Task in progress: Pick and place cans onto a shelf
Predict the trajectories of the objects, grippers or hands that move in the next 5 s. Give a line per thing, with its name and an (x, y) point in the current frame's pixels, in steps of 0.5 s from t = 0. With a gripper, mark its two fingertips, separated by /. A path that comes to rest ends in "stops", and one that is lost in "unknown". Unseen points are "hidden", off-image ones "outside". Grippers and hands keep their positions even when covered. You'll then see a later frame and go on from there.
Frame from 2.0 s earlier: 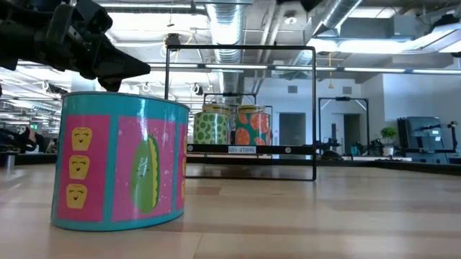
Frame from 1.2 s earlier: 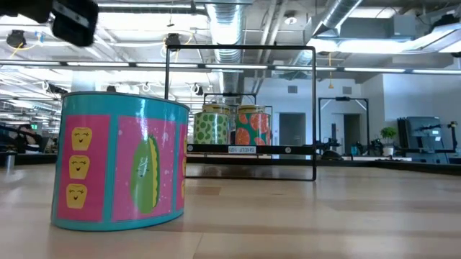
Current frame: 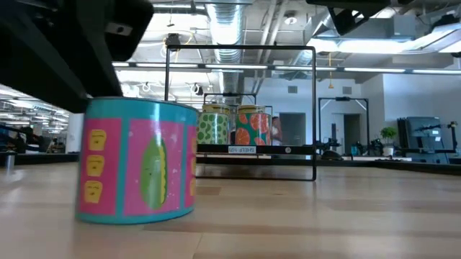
teal and pink corn can: (137, 160) (204, 120) (300, 131) (337, 152) (331, 155) (329, 159) (328, 162) (355, 141) (377, 117) (331, 115) (280, 122)
robot's left gripper: (112, 99)/(81, 103) (139, 107)/(138, 107) (312, 75)/(312, 75) (352, 128)/(352, 128) (315, 78)/(318, 73) outside (116, 6)/(116, 6) (126, 53)/(126, 53) (144, 75)/(144, 75) (154, 78)/(154, 78) (157, 88)/(157, 88)
robot's right gripper: outside outside outside outside outside (377, 26)/(374, 27) (361, 80)/(340, 84) (381, 147)/(357, 143) (415, 91)/(413, 91) (329, 97)/(329, 97) (281, 114)/(281, 113)

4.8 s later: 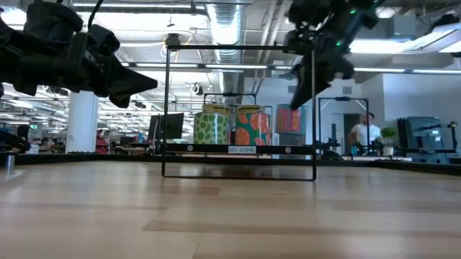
teal and pink corn can: (291, 119) (264, 126) (249, 129) (245, 131) stops
robot's left gripper: (156, 84)/(156, 84) (157, 89)/(157, 89) (156, 92)/(156, 92) (157, 92)/(157, 92) (157, 92)/(157, 92) (156, 95)/(156, 95) (155, 96)/(155, 96) (155, 96)/(155, 96) (155, 88)/(155, 88) (157, 91)/(157, 91) (158, 93)/(158, 93)
robot's right gripper: (295, 108)/(295, 108) (266, 113)/(265, 113) (260, 113)/(259, 113) (258, 115)/(257, 114) (258, 115)/(255, 114) (254, 113)/(253, 112) (255, 113)/(252, 113) (259, 94)/(257, 94) (280, 77)/(280, 77) (313, 79)/(313, 79) (340, 77)/(339, 77)

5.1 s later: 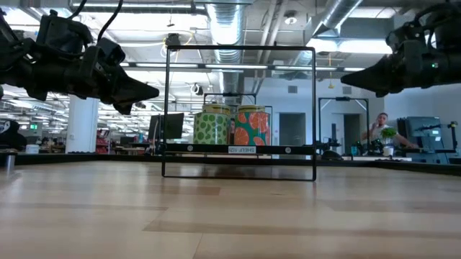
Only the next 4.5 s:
robot's left gripper: (157, 94)/(157, 94) (155, 92)/(155, 92) (147, 88)/(147, 88) (132, 74)/(132, 74) (123, 64)/(123, 64) stops
robot's right gripper: (342, 78)/(342, 79) (352, 78)/(352, 78) (352, 79)/(352, 80) stops

